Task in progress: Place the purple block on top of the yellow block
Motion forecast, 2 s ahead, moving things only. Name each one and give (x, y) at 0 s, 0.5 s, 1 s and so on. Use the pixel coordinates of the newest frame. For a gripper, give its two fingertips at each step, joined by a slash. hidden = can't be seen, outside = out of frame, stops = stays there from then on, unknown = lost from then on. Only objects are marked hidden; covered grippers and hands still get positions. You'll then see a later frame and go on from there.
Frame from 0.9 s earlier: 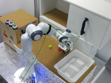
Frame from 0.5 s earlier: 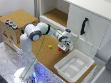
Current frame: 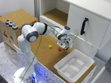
purple block: (64, 49) (60, 46) (55, 44) (51, 44) (49, 44)
gripper: (66, 47)/(64, 45) (63, 44)/(61, 43) (58, 42)/(56, 41) (53, 43)/(51, 41) (51, 43)/(50, 42)

